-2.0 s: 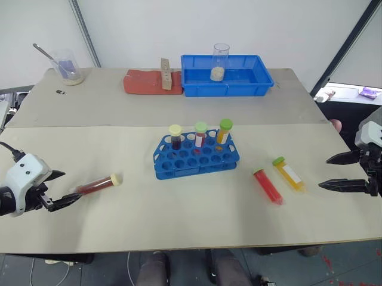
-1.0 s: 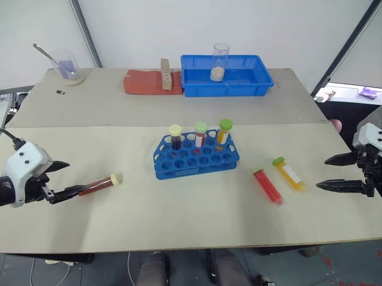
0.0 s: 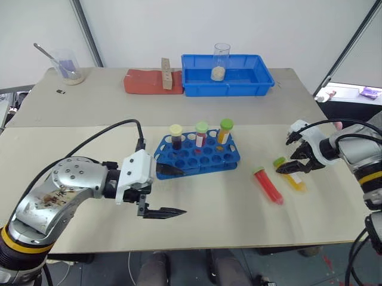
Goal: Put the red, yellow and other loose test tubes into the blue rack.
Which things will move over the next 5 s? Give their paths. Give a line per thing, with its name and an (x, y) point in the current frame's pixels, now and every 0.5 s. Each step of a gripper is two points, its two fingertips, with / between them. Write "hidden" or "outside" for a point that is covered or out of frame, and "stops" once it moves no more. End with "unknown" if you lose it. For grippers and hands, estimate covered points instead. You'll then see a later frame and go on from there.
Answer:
yellow test tube with green cap: (289, 175) (292, 172) (273, 150) (241, 137) (231, 140) (233, 140) (229, 145) (232, 152) stops
left gripper: (185, 173)/(187, 212) (192, 177)/(193, 215) (183, 170)/(186, 204) (183, 156)/(189, 189) (185, 155)/(191, 188) (186, 156)/(193, 188) (188, 156)/(194, 188) (189, 157)/(196, 189) (192, 178)/(192, 215) (199, 185)/(198, 222) (200, 183)/(199, 220)
right gripper: (290, 157)/(276, 171) (290, 163)/(282, 172) (270, 142)/(264, 151) (240, 129)/(233, 135) (232, 132)/(223, 136) (236, 133)/(226, 136) (233, 137)/(222, 141) (253, 145)/(235, 158) (266, 173)/(257, 179) (271, 170)/(254, 188) (266, 178)/(256, 185)

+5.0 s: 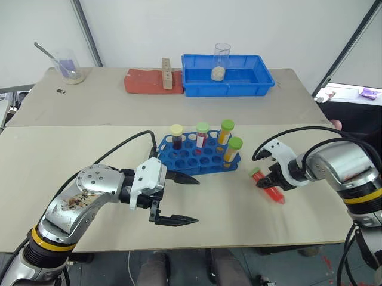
red test tube with light green cap: (267, 186) (222, 164) (202, 147) (203, 149) (206, 154) (207, 155) stops
brown test tube with cream cap: hidden hidden hidden hidden (97, 185) (97, 185) (101, 182) (102, 181) (117, 172) (175, 145) (187, 147)
left gripper: (200, 183)/(199, 220) (178, 164)/(183, 197) (166, 159)/(173, 191) (164, 163)/(170, 193) (159, 160)/(167, 188) (119, 159)/(124, 186) (104, 167)/(103, 193) (107, 172)/(105, 193) (122, 165)/(122, 177) (180, 139)/(184, 149) (191, 142)/(195, 150)
right gripper: (266, 178)/(256, 185) (220, 155)/(212, 162) (205, 138)/(193, 143) (207, 141)/(195, 144) (212, 147)/(195, 156) (205, 163)/(197, 184) (194, 179)/(191, 205) (192, 183)/(189, 209) (202, 180)/(198, 205) (228, 176)/(222, 200) (231, 172)/(223, 194)

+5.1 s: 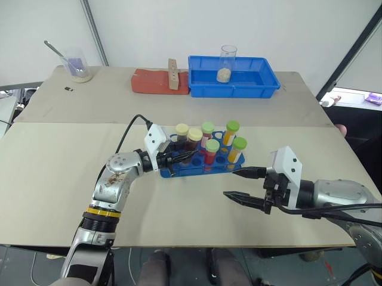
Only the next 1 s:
brown test tube with cream cap: (190, 147) (186, 152) (184, 156)
left gripper: (193, 143)/(198, 151) (185, 143)/(195, 154) (155, 146)/(169, 166)
right gripper: (232, 172)/(223, 192) (235, 164)/(224, 184) (252, 154)/(242, 175)

